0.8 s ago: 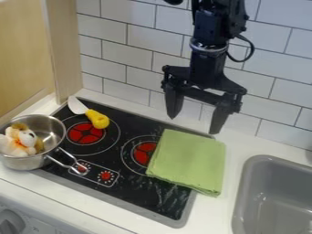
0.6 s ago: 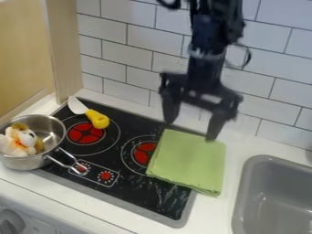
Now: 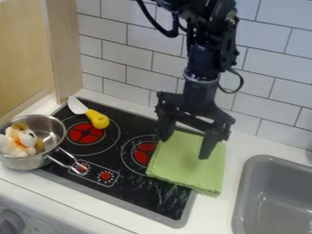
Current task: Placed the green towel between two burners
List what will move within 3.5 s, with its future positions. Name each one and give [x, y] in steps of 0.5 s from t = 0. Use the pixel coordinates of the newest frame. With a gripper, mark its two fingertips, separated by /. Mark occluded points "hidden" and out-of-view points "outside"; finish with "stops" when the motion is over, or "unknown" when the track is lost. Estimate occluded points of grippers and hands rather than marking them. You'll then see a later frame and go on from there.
green towel: [189, 161] [189, 161] [188, 160] [187, 159] [169, 150] [146, 139] [136, 135] [131, 133]
black robot gripper: [163, 142]/[202, 159] [161, 148]/[199, 164] [162, 153]/[198, 168] [162, 157]/[198, 171] [144, 151]/[179, 162] [122, 142]/[155, 150] [112, 138]/[145, 146] [106, 136]/[139, 144]

